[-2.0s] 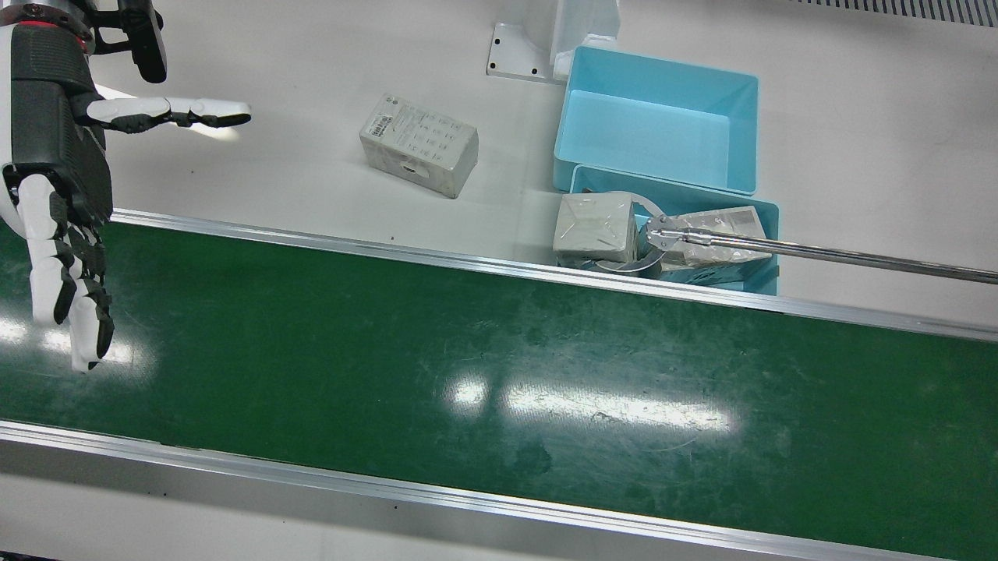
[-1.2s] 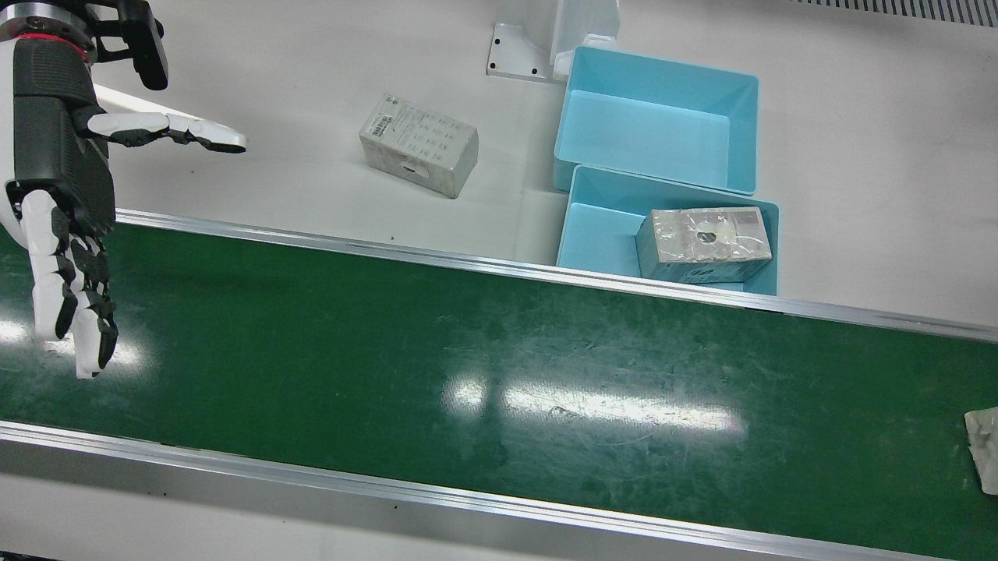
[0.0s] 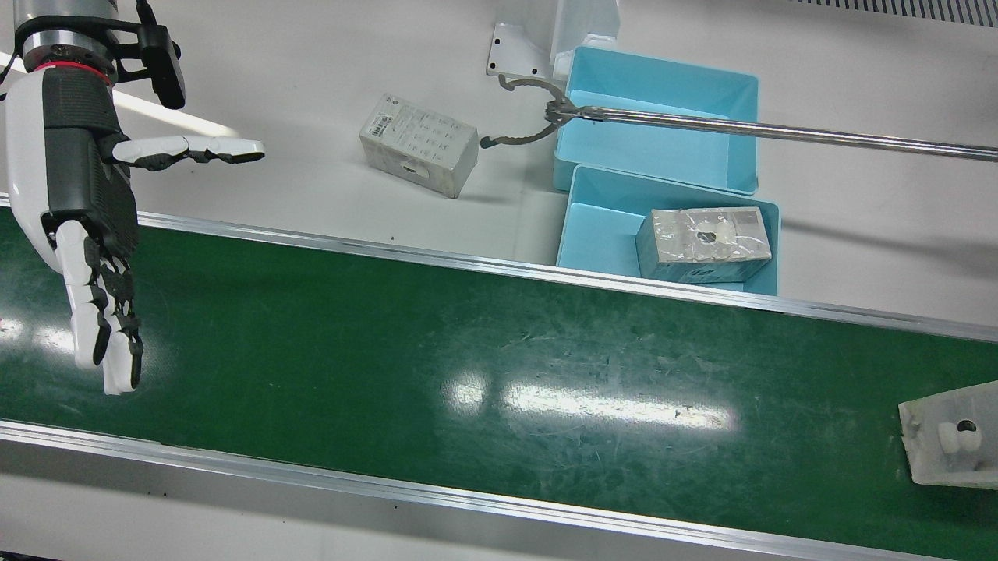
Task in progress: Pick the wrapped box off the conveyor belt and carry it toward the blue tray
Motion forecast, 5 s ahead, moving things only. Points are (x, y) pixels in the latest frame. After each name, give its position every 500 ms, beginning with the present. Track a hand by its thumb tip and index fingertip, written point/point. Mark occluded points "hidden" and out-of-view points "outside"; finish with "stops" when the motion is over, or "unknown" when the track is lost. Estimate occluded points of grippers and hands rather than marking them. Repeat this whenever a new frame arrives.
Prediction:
plastic-wrapped white box: (964, 436) (948, 430) (933, 424) (915, 418) (888, 413) (860, 408) (832, 403) (796, 397) (760, 392) (727, 387) (699, 383)
plastic-wrapped white box: (703, 245) (703, 245) (703, 245) (714, 241) (775, 224) (835, 206) (886, 192) hidden hidden hidden hidden
long metal grabber tool: (736, 128) hidden hidden hidden hidden hidden (956, 185) (926, 134) (901, 90) stops
five-fingered robot hand: (262, 151)/(92, 365) (254, 155)/(81, 375) (245, 159)/(71, 386) (239, 159)/(64, 394) (238, 145)/(76, 391) (237, 131)/(87, 387) (238, 117)/(98, 384) (242, 111)/(108, 378) (246, 110)/(117, 375) (253, 133)/(128, 390) (255, 134)/(130, 392)

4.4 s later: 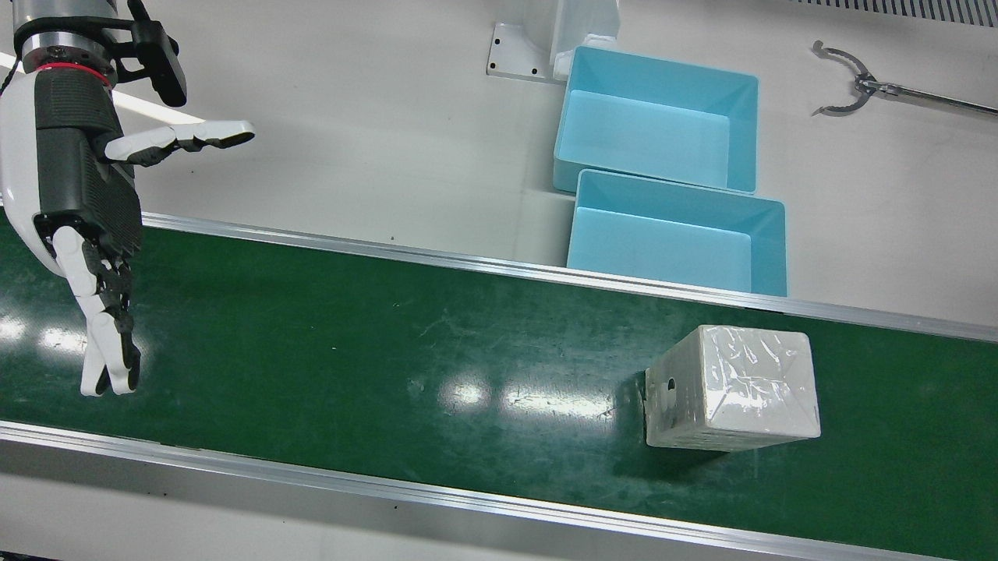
plastic-wrapped white box: (731, 388) (703, 384) (675, 380) (642, 375) (599, 369) (560, 363) (524, 358) (489, 353) (452, 349) (418, 345) (388, 341)
five-fingered robot hand: (253, 132)/(128, 390) (255, 134)/(130, 392) (257, 136)/(131, 394) (261, 140)/(137, 397) (267, 149)/(147, 402) (285, 169)/(172, 415) (310, 196)/(208, 434) (335, 222)/(242, 452) (353, 236)/(264, 461) (367, 246)/(282, 467) (372, 250)/(290, 467)

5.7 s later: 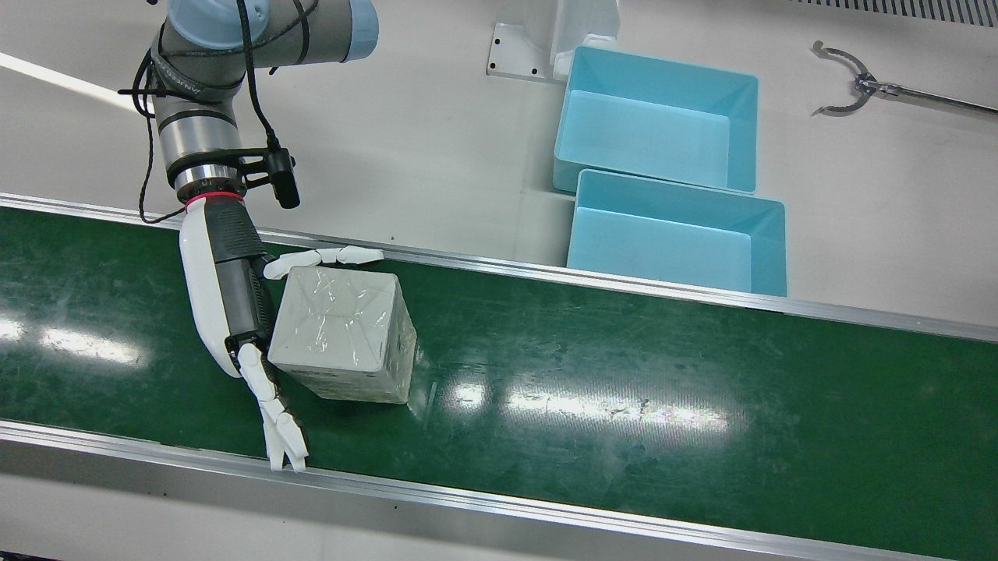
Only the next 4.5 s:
plastic-wrapped white box: (343, 335) (356, 296) (368, 256) (437, 149) (555, 76) (624, 54) (675, 44) (699, 76) (702, 142) (705, 208)
five-fingered robot hand: (380, 256)/(301, 467) (373, 223)/(328, 391) (367, 191)/(355, 314) (425, 78)/(432, 215) (516, 12)/(548, 140) (582, 0)/(614, 108) (638, 0)/(662, 87) (653, 2)/(667, 80) (635, 6)/(640, 83) (618, 11)/(612, 86)

